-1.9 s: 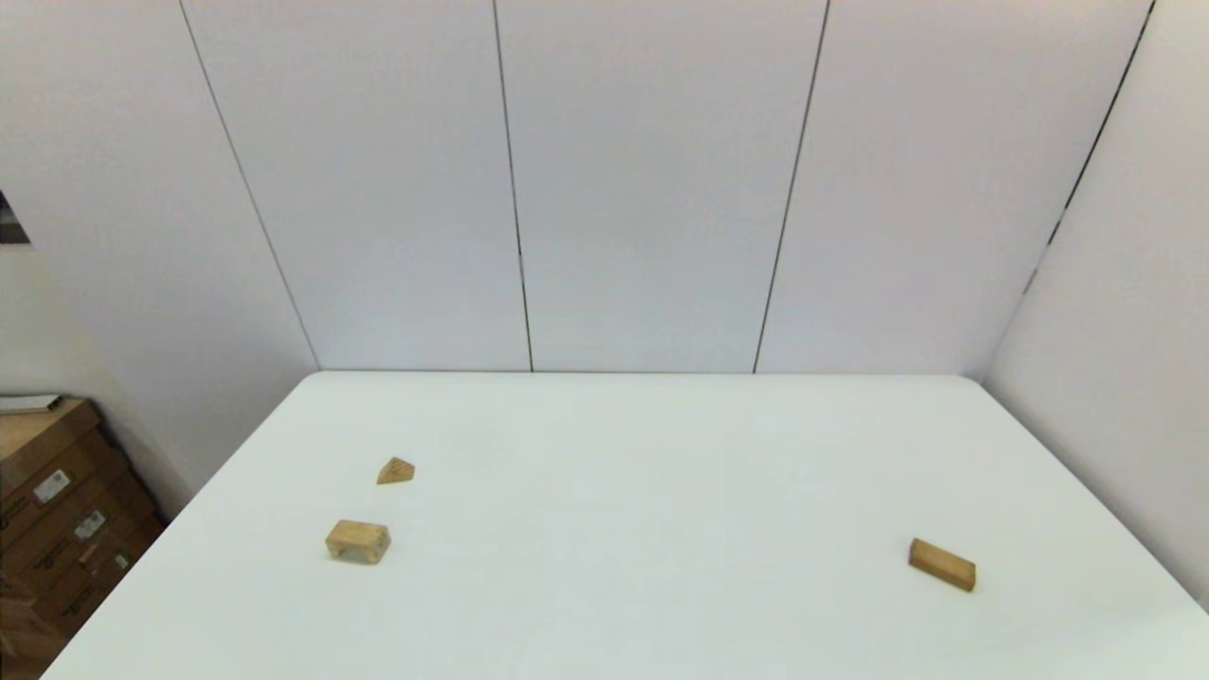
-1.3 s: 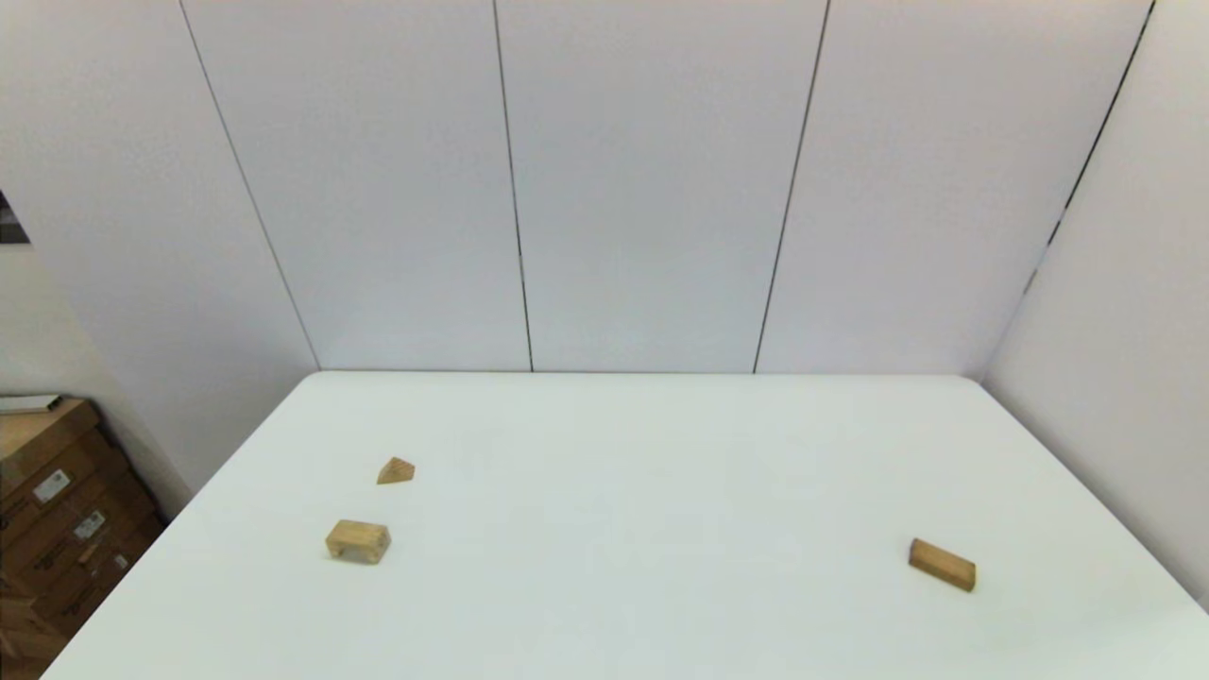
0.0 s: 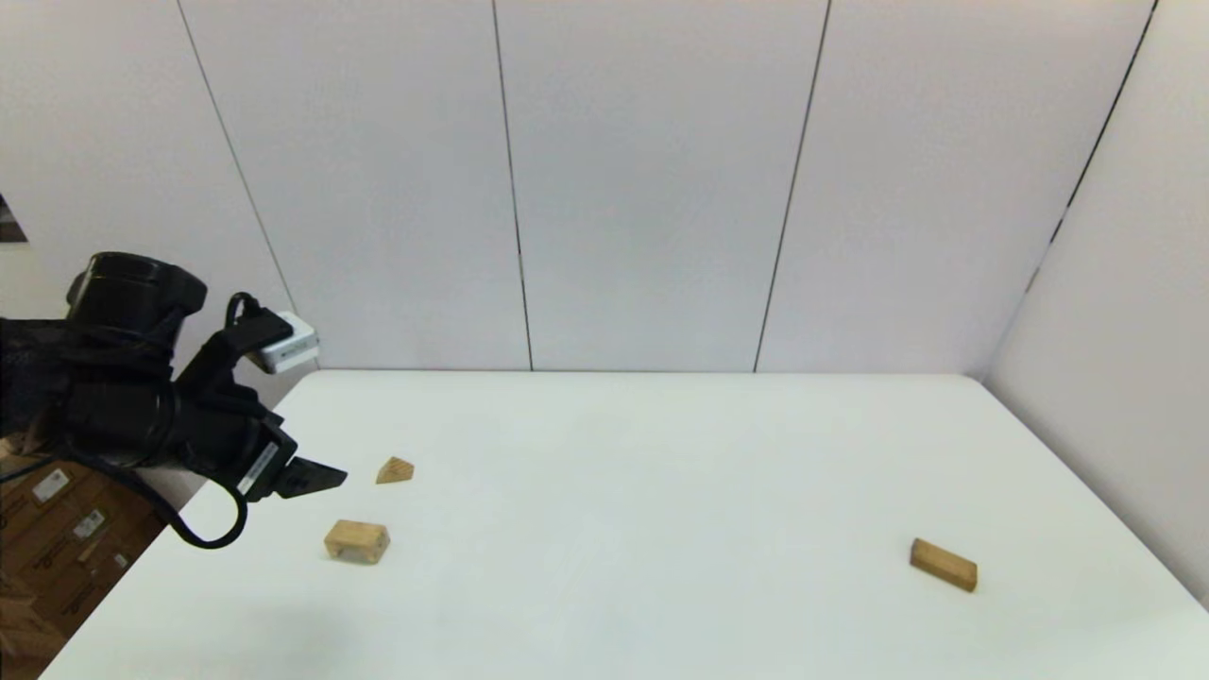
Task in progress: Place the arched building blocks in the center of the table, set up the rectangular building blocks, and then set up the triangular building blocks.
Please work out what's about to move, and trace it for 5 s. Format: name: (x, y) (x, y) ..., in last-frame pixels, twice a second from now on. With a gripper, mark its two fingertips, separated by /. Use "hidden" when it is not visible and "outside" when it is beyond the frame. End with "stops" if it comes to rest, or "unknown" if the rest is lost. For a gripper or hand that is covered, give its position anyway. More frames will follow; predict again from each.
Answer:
arched wooden block: (357, 542) (357, 542) (357, 542) (357, 542) (357, 542) (357, 542) (357, 539) (428, 486) (569, 493) (633, 534) (629, 545)
robot's left gripper: (279, 425)/(340, 475) (290, 482)/(314, 550) (300, 493)/(309, 569) (337, 496)/(338, 571) (353, 506)/(353, 576) (354, 517)/(355, 566) (355, 532)/(356, 548) (414, 483)/(415, 499) (579, 480)/(581, 497) (636, 532)/(638, 550) (622, 530)/(624, 548)

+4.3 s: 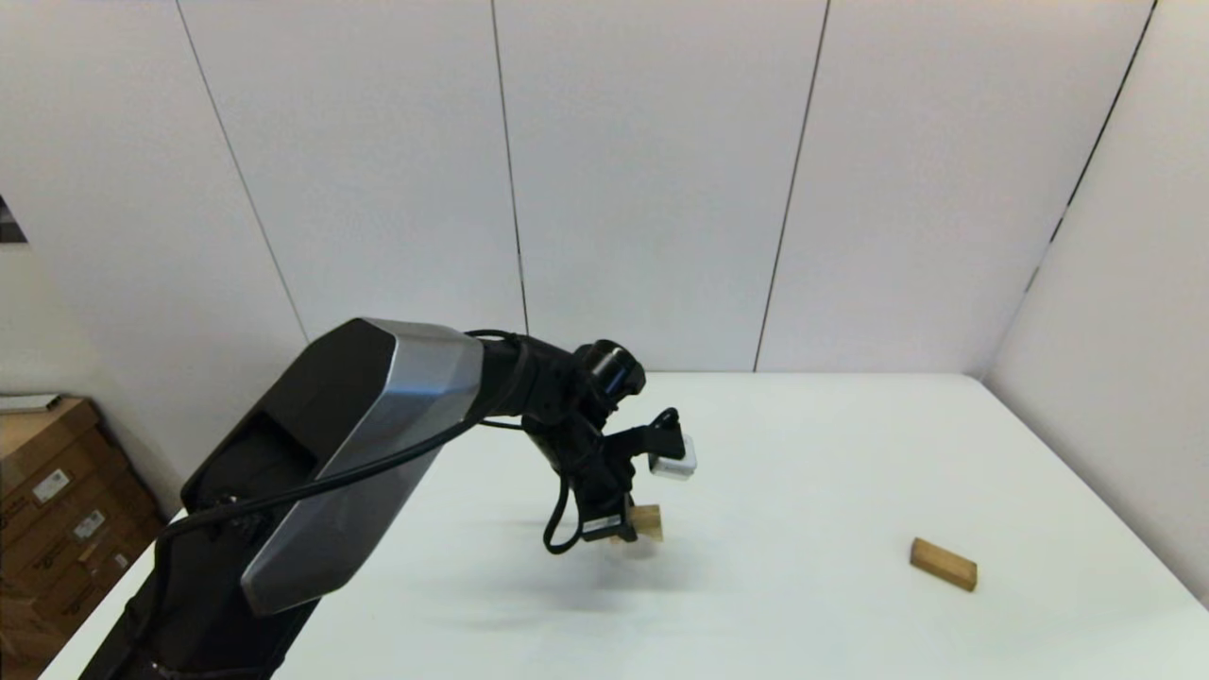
robot's left gripper: (629, 514)/(631, 532) (627, 537)/(629, 556) (622, 525)/(624, 543) (626, 524)/(629, 542) (626, 527)/(629, 545) (624, 521)/(629, 560) (625, 468)/(638, 530) (586, 301)/(629, 373) (230, 159)/(300, 248) outside outside

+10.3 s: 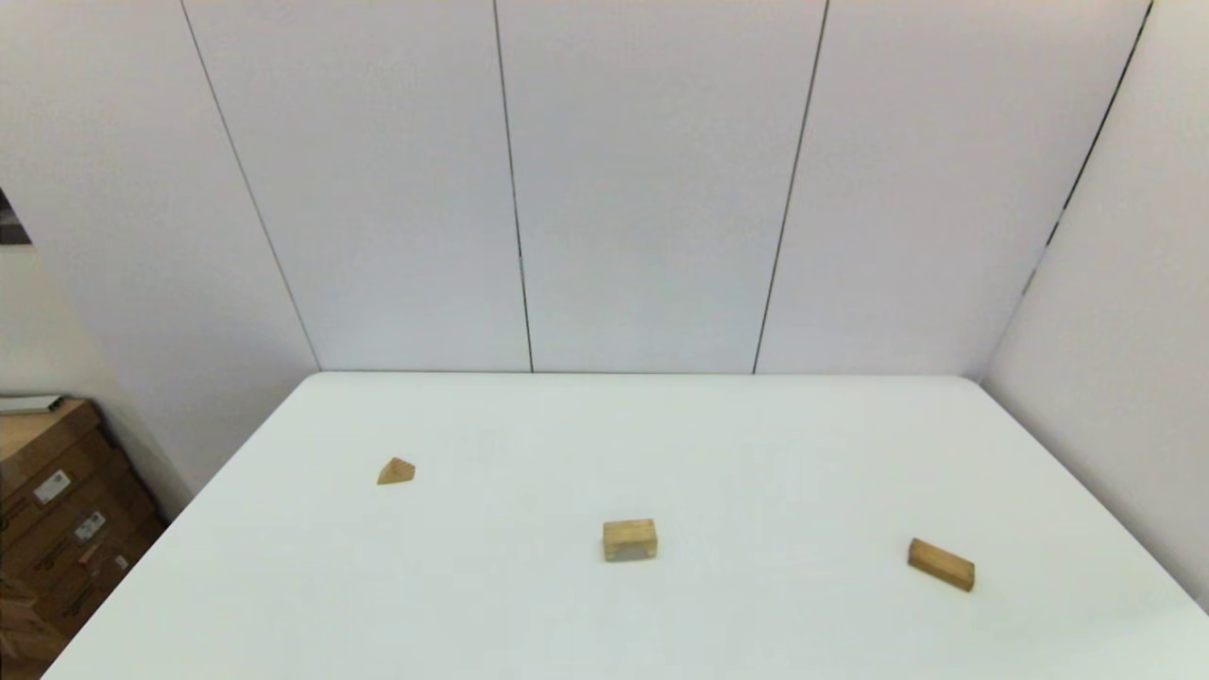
robot's right gripper: outside outside outside (1119, 611)/outside (947, 526)/(1018, 479) (960, 565)/(997, 503) (945, 589)/(978, 528) (929, 591)/(962, 533) (927, 591)/(959, 534) (932, 580)/(954, 543) (940, 568)/(947, 555)

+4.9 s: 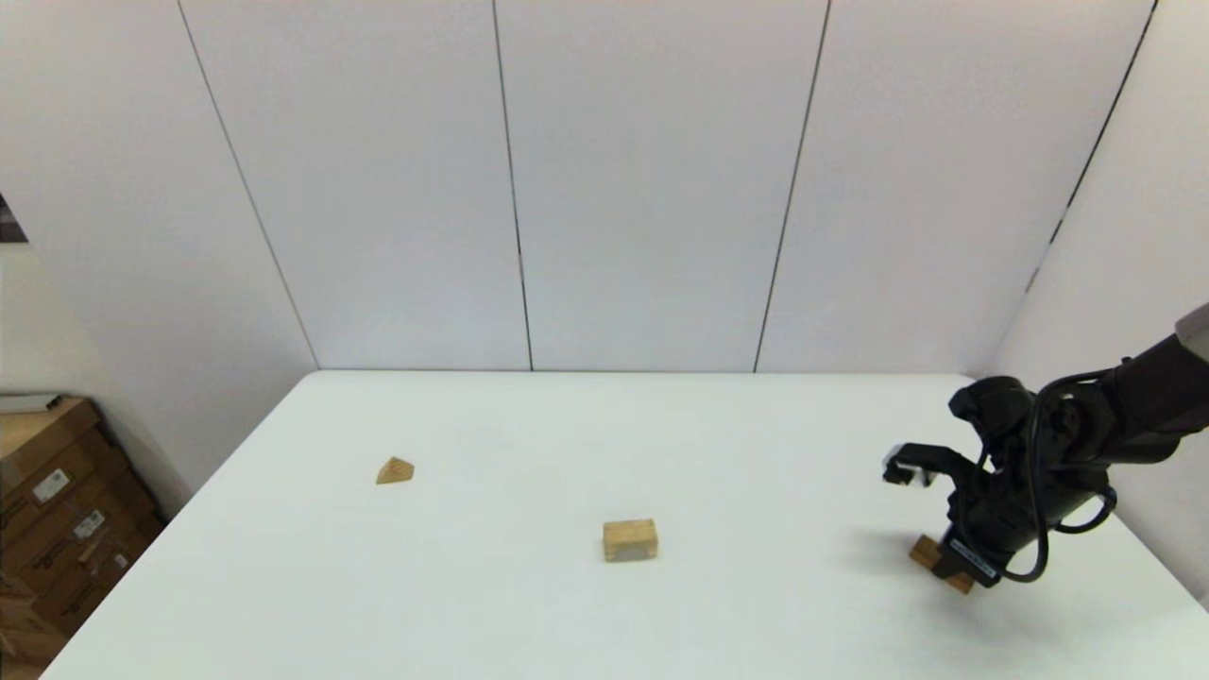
rectangular wooden block: (941, 565) (914, 531) (795, 504) (702, 507) (653, 527) (633, 539) (633, 535) stops
robot's right gripper: (940, 567)/(947, 555) (917, 539)/(925, 526) (795, 510)/(799, 491) (700, 510)/(703, 490) (650, 535)/(652, 515) (632, 545)/(633, 526) (632, 543)/(634, 524) (631, 536)/(634, 518) stops

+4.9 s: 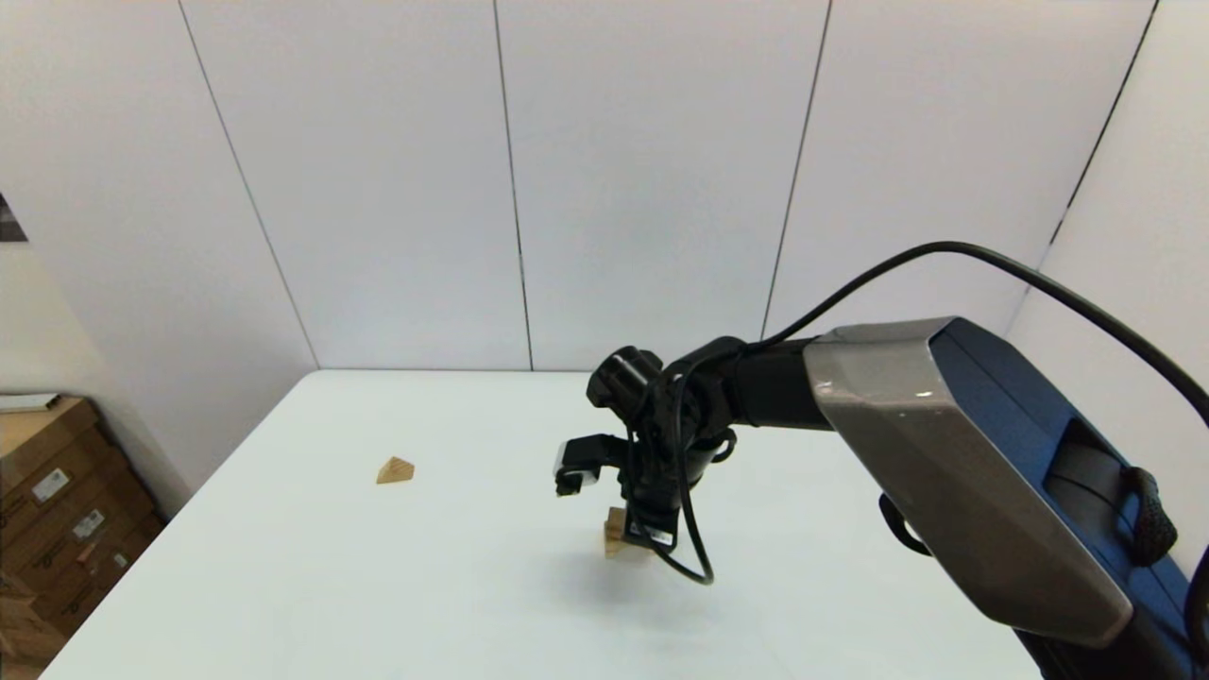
robot's right gripper: (635, 530)/(637, 513) (633, 527)/(635, 509) (632, 526)/(634, 508) (631, 530)/(634, 513) (627, 546)/(634, 502) (612, 515)/(634, 454) (729, 362)/(778, 296) outside outside outside outside

